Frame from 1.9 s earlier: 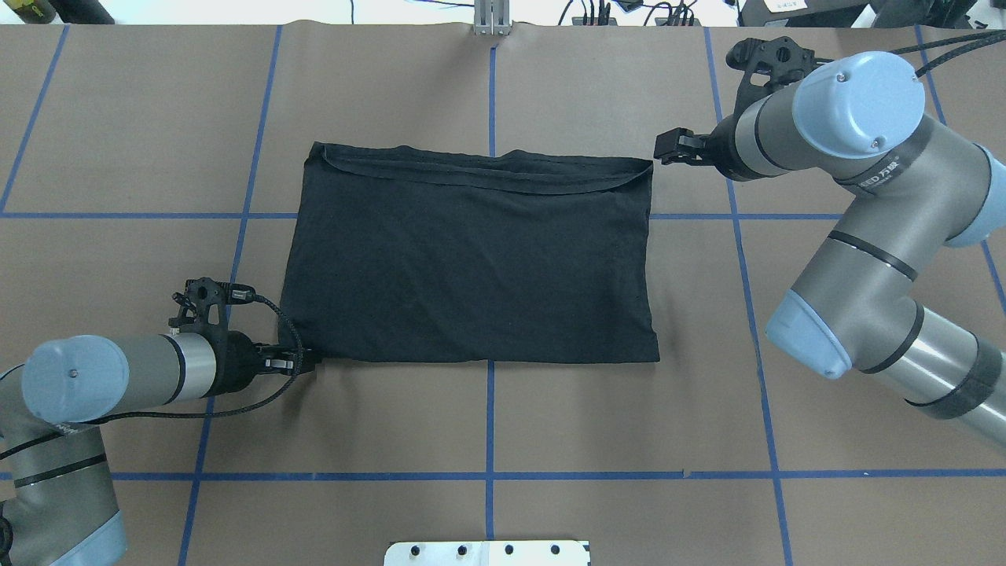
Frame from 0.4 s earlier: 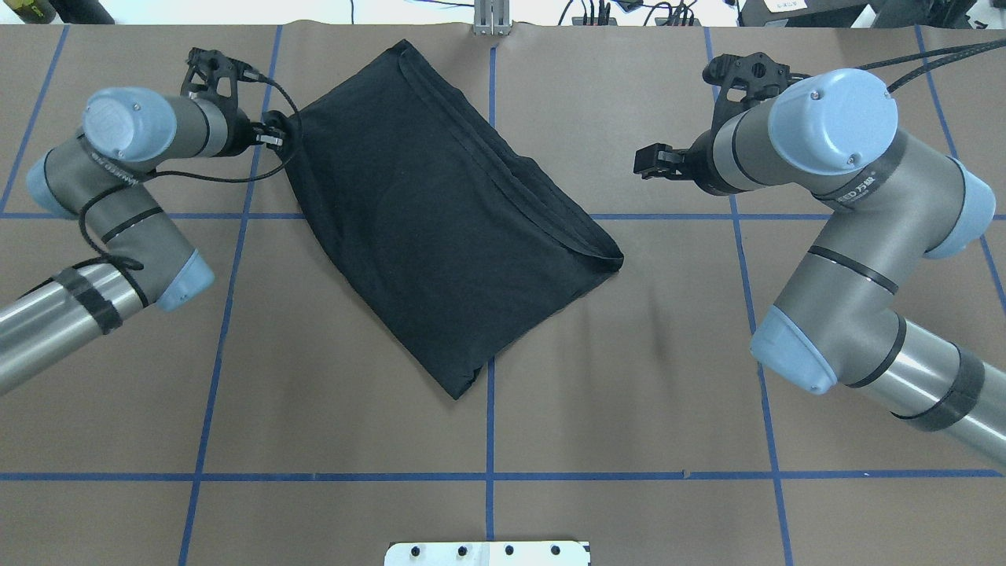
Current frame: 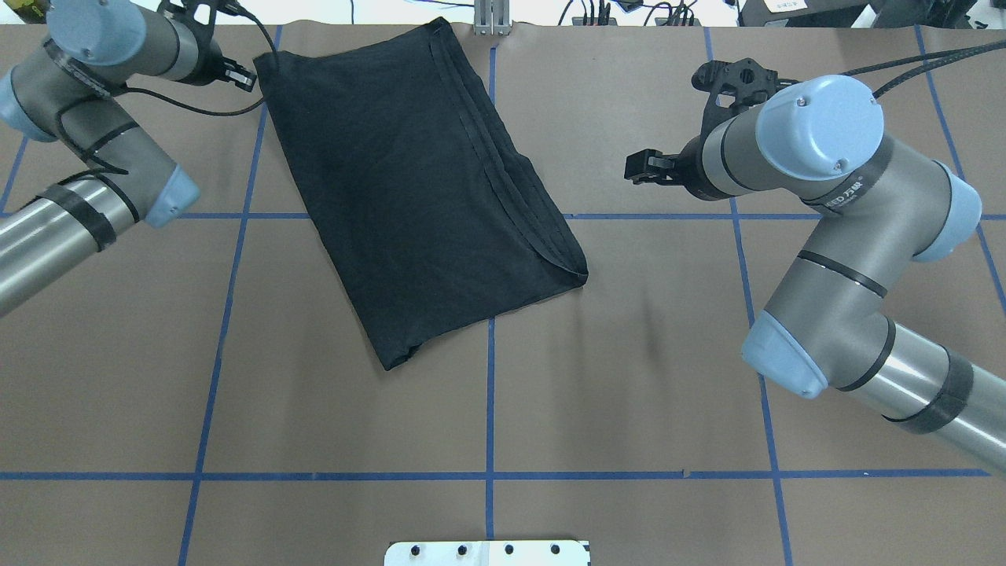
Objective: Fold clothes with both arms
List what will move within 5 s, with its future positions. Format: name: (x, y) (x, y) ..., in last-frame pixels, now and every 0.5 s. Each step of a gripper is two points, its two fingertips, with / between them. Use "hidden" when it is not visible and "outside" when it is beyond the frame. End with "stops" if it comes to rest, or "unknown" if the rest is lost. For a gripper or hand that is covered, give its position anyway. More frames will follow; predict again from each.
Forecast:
black shirt: (415, 190) (415, 193) (415, 193) (415, 193) (415, 193) (415, 193) (415, 193) (429, 223) (448, 266) (466, 278) (477, 280)
robot's left gripper: (242, 74)/(249, 77) (184, 46)/(222, 71) (177, 63)/(223, 84) (192, 79)/(238, 97) (189, 84)/(235, 101) (185, 86)/(231, 103) (184, 87)/(230, 104) (184, 86)/(230, 104) (183, 87)/(229, 105) (185, 90)/(231, 108) (190, 95)/(235, 113)
robot's right gripper: (637, 178)/(699, 186) (595, 167)/(655, 176) (535, 135)/(590, 151) (506, 150)/(552, 166) (507, 175)/(546, 187) (502, 182)/(536, 192) (513, 189)/(516, 190) (513, 212)/(515, 212) (526, 301)/(529, 301) (559, 315)/(561, 316) (568, 296)/(583, 298)

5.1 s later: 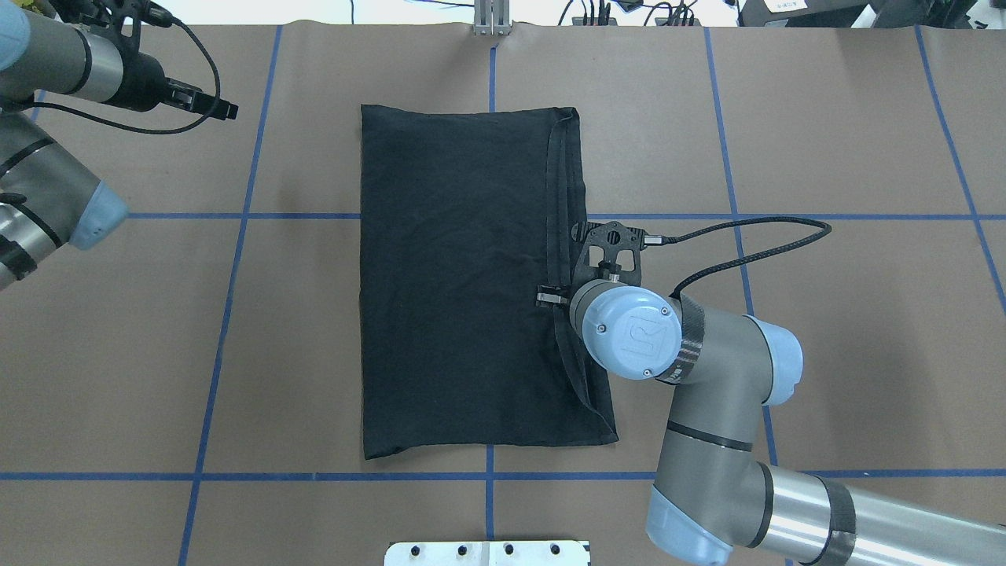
robot's left gripper: (190, 95)/(235, 113) (191, 96)/(236, 114) (191, 97)/(236, 115) (191, 97)/(236, 115) (194, 98)/(238, 116) (199, 101)/(243, 119) (200, 103)/(245, 120) (203, 106)/(248, 123) (207, 110)/(251, 127) stops
robot's right gripper: (564, 292)/(587, 295) (527, 291)/(588, 296) (544, 334)/(603, 325) (555, 353)/(607, 337) (592, 335)/(641, 316) (638, 335)/(687, 315) (587, 284)/(645, 265) (532, 233)/(588, 220) (546, 233)/(599, 218) (554, 232)/(606, 217) (594, 218)/(646, 200)

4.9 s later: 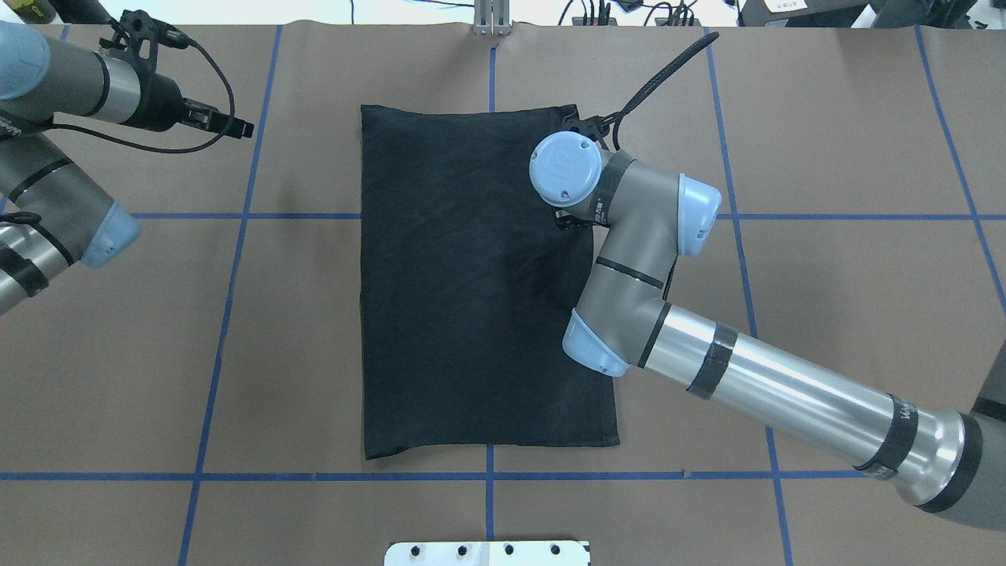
robot's left gripper: (208, 114)/(252, 131) (211, 112)/(254, 128) (269, 149)/(315, 154) (316, 255)/(368, 254) (323, 368)/(378, 365) (334, 411)/(387, 407) (352, 420)/(389, 418) (360, 434)/(397, 432) (362, 441)/(397, 440) (373, 442)/(391, 441) (383, 440)/(384, 440)
robot's right gripper: (587, 221)/(639, 203) (624, 206)/(678, 188) (594, 193)/(657, 188) (615, 239)/(678, 244) (628, 266)/(689, 271) stops

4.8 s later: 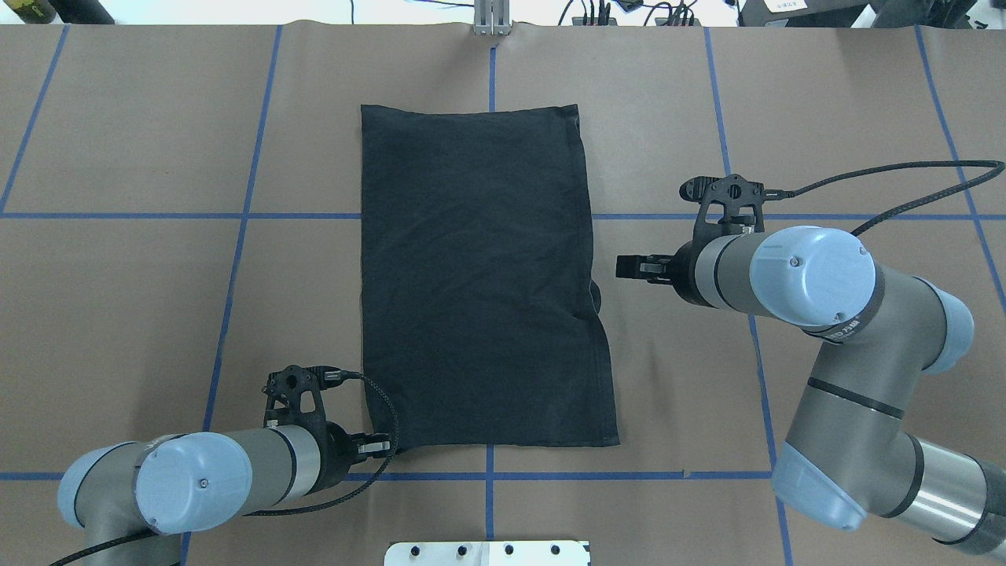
robot's right gripper: (627, 268)/(688, 273) (602, 287)/(662, 297) (549, 351)/(607, 374) (530, 383)/(586, 406) (531, 380)/(578, 399) (540, 375)/(577, 389) (546, 374)/(580, 387) (543, 372)/(574, 384) (558, 376)/(562, 377) (561, 365)/(563, 366) (562, 363)/(563, 364)

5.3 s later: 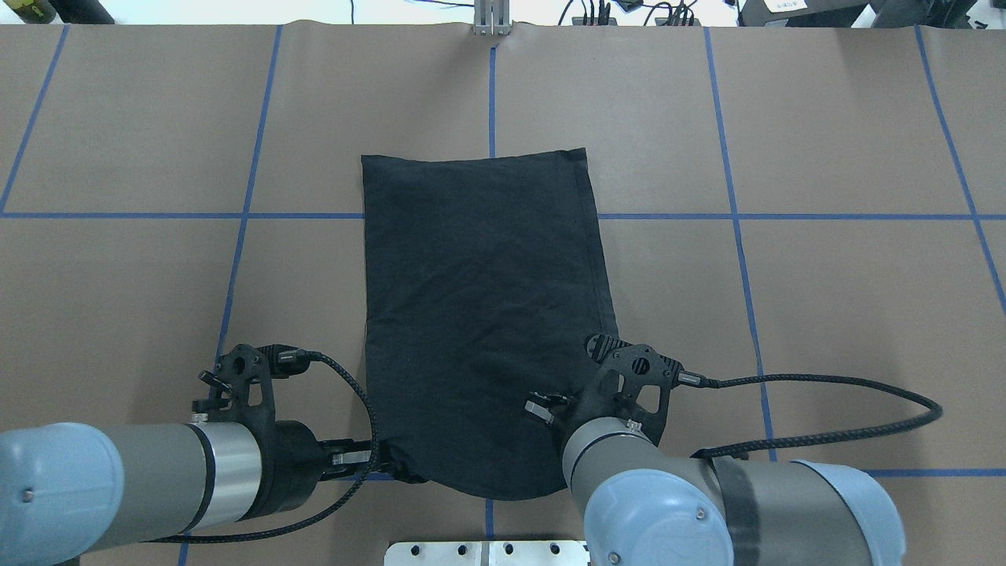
black shirt: (487, 324) (490, 304) (489, 276) (489, 260) stops
robot's left gripper: (387, 450)/(388, 450) (386, 386)/(387, 386) (383, 292)/(384, 292) (371, 221)/(372, 221) (382, 198)/(383, 198) (379, 188)/(380, 188) (379, 190)/(380, 190) (380, 191)/(381, 191) (360, 170)/(395, 172) (307, 151)/(361, 163) (301, 152)/(354, 164)
robot's right gripper: (565, 398)/(567, 398) (565, 356)/(567, 357) (556, 264)/(558, 265) (556, 235)/(558, 235) (545, 216)/(547, 217) (542, 202)/(544, 203) (539, 198)/(540, 198) (537, 196)/(539, 197) (520, 167)/(553, 179) (488, 182)/(545, 198) (487, 231)/(514, 237)

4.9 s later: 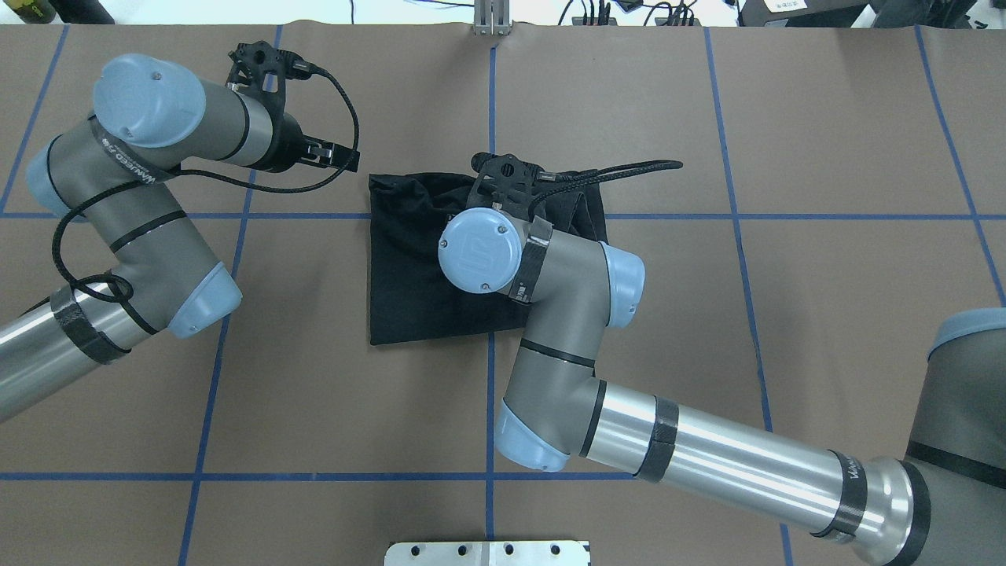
robot's left gripper: (301, 152)/(355, 164) (300, 152)/(353, 164) (300, 153)/(353, 164) (299, 152)/(353, 164) (298, 154)/(352, 165) (298, 153)/(351, 165) (297, 152)/(351, 163) (290, 153)/(345, 165) (285, 153)/(340, 166) (244, 141)/(304, 156) (118, 114)/(186, 139)
robot's right gripper: (484, 227)/(517, 235) (516, 209)/(516, 209) (552, 156)/(552, 156) (520, 128)/(529, 130) (472, 167)/(508, 177) (456, 223)/(482, 230) (470, 205)/(481, 208) (483, 151)/(489, 153) (506, 116)/(539, 124) (628, 135)/(695, 132) (804, 167)/(874, 154)

